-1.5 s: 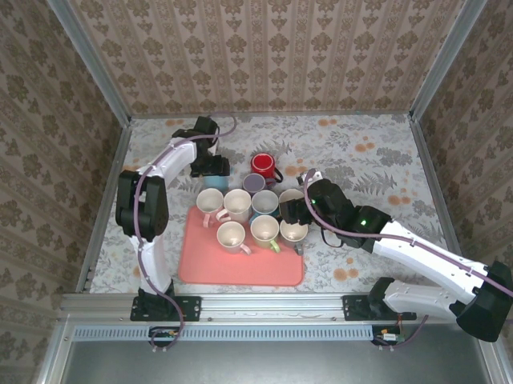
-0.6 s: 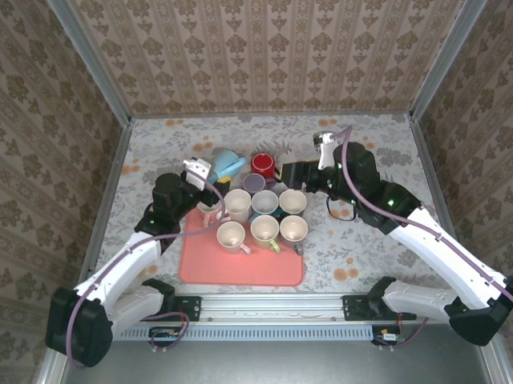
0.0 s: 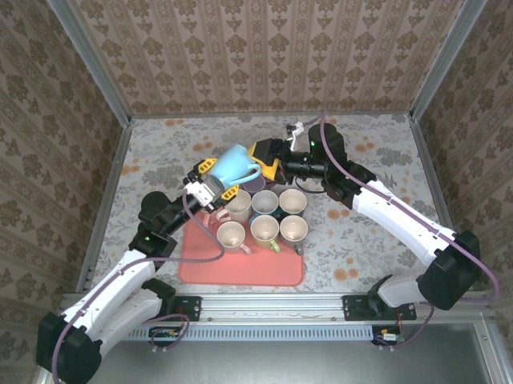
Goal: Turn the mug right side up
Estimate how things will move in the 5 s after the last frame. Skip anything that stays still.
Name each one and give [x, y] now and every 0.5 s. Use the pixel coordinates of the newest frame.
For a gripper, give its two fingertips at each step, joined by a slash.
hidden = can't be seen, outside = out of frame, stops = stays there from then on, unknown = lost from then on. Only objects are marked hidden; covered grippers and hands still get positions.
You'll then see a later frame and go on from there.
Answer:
light blue mug: [233, 166] [236, 164] [240, 162] [242, 186] [205, 228] [195, 238] [190, 240] [193, 235] [195, 235] [195, 238] [195, 240]
robot's left gripper: [218, 162]/[235, 182] [215, 161]/[232, 179] [211, 156]/[237, 182] [164, 161]/[195, 160] [132, 181]/[163, 169] [121, 186]/[150, 170] [118, 187]/[147, 170] [117, 187]/[146, 169] [118, 187]/[147, 169] [121, 186]/[150, 168] [137, 179]/[167, 166]
robot's right gripper: [248, 154]/[256, 167] [243, 164]/[245, 169] [257, 164]/[259, 166] [255, 194]/[258, 193] [221, 236]/[224, 233] [209, 249]/[212, 245] [203, 253]/[205, 250] [202, 244]/[207, 241] [197, 243]/[212, 234] [193, 241]/[212, 228] [200, 224]/[219, 211]

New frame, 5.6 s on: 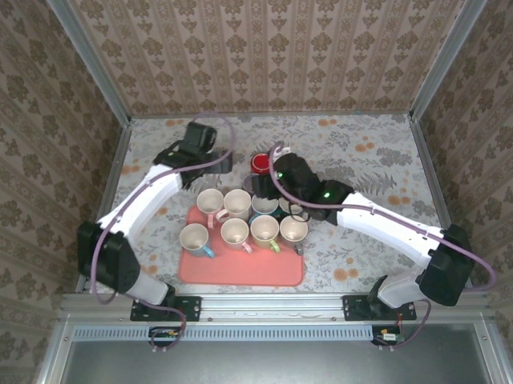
red mug: [264, 167] [264, 167] [264, 167] [261, 166] [253, 164] [245, 161] [241, 160] [237, 152] [234, 142] [234, 145] [233, 147]
robot's left gripper: [195, 160]/[225, 160] [246, 152]/[270, 163] [258, 151]/[274, 167] [259, 153]/[272, 169] [251, 151]/[264, 165] [233, 146]/[254, 157] [234, 150]/[249, 159] [229, 149]/[246, 159] [216, 124]/[237, 135] [216, 142]/[238, 156] [220, 141]/[242, 156]
robot's right gripper: [255, 179]/[274, 175] [301, 170]/[329, 171] [301, 174]/[329, 174] [301, 175]/[328, 174] [299, 176]/[326, 176] [297, 176]/[323, 176] [296, 177]/[322, 177] [295, 177]/[320, 177] [295, 172]/[317, 173] [281, 162]/[294, 170] [258, 148]/[265, 163]

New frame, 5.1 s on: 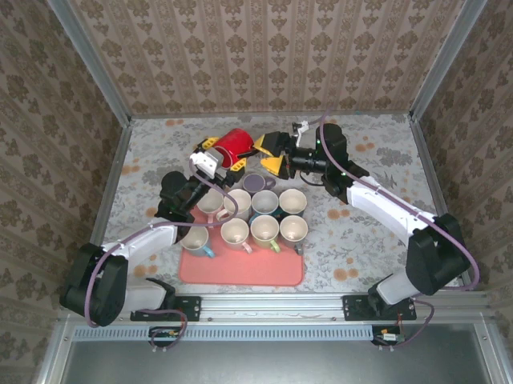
red mug: [233, 147] [233, 150] [238, 149] [244, 161] [238, 197] [221, 238] [211, 266] [209, 267] [210, 262] stops
robot's left gripper: [222, 141]/[243, 157] [223, 143]/[243, 160] [222, 145]/[244, 165] [203, 140]/[232, 153] [155, 158]/[186, 152] [151, 165]/[181, 156] stops
robot's right gripper: [256, 145]/[261, 161] [250, 148]/[251, 156] [252, 153]/[252, 157] [270, 145]/[273, 146] [255, 198]/[258, 195] [236, 242]/[238, 237] [230, 274]/[230, 269] [226, 272]/[227, 268] [226, 267]/[227, 263] [224, 268]/[227, 260] [220, 271]/[229, 253]

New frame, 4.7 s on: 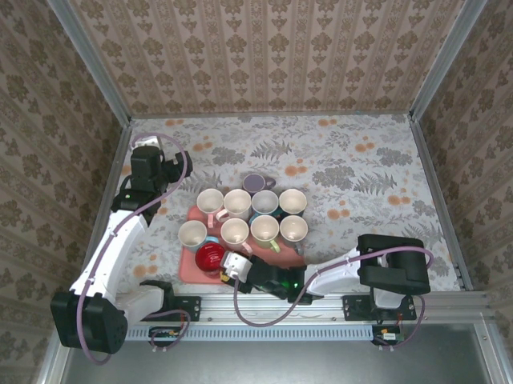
purple mug: [256, 186] [256, 186] [256, 186] [256, 186] [256, 186] [256, 186] [255, 186] [242, 185] [233, 183] [231, 182] [229, 181]
robot's left gripper: [152, 165]/[182, 156] [152, 165]/[182, 157] [153, 166]/[183, 157] [160, 166]/[189, 158] [191, 153]/[221, 153] [224, 150]/[251, 155] [243, 172]/[266, 181] [233, 177]/[257, 187] [218, 169]/[243, 176] [219, 170]/[243, 181] [214, 167]/[238, 177]
robot's right gripper: [222, 271]/[228, 258] [221, 273]/[230, 251] [222, 278]/[234, 247] [225, 255]/[238, 224] [255, 197]/[278, 180] [282, 186]/[311, 172] [289, 184]/[320, 171] [289, 185]/[319, 171] [287, 186]/[317, 172] [285, 187]/[316, 173] [284, 189]/[313, 175]

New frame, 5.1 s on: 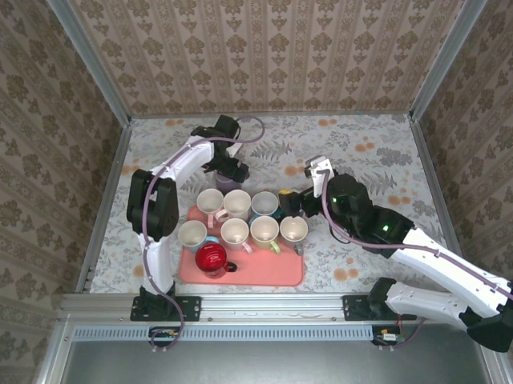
purple mug: [228, 181] [225, 178] [223, 169] [222, 156] [222, 157] [226, 160] [228, 162] [227, 164] [252, 161] [267, 176] [262, 216]
robot's left gripper: [214, 168]/[238, 178] [215, 170]/[233, 177] [212, 165]/[230, 172] [199, 148]/[221, 157] [201, 156]/[222, 167] [208, 155]/[230, 168] [215, 158]/[236, 176] [215, 160]/[234, 179] [215, 158]/[241, 183] [191, 143]/[223, 158] [175, 157]/[206, 162]
robot's right gripper: [283, 190]/[312, 175] [280, 193]/[307, 178] [281, 194]/[307, 180] [276, 185]/[301, 176] [267, 169]/[284, 174] [255, 156]/[265, 170] [243, 158]/[248, 171] [242, 166]/[244, 170] [254, 165]/[256, 168] [283, 175]/[286, 175] [275, 222]/[278, 218]

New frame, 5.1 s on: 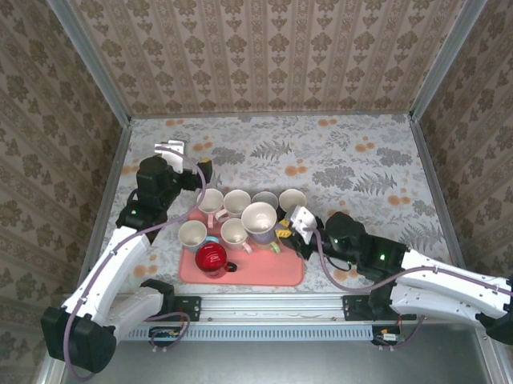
purple mug: [261, 223] [259, 265] [256, 266] [253, 264] stops
robot's left gripper: [174, 156]/[205, 160] [173, 156]/[205, 159] [174, 157]/[205, 161] [174, 157]/[205, 161] [174, 157]/[205, 161] [174, 157]/[205, 161] [175, 157]/[206, 161] [169, 159]/[201, 163] [135, 187]/[164, 182] [146, 187]/[174, 182] [149, 185]/[177, 183]
robot's right gripper: [276, 230]/[278, 226] [277, 268]/[277, 263] [272, 271]/[273, 266] [268, 268]/[270, 263] [265, 268]/[267, 262] [263, 271]/[268, 257] [261, 269]/[273, 238] [267, 182]/[295, 162] [308, 147]/[342, 138] [347, 178]/[377, 179] [346, 177]/[374, 179]

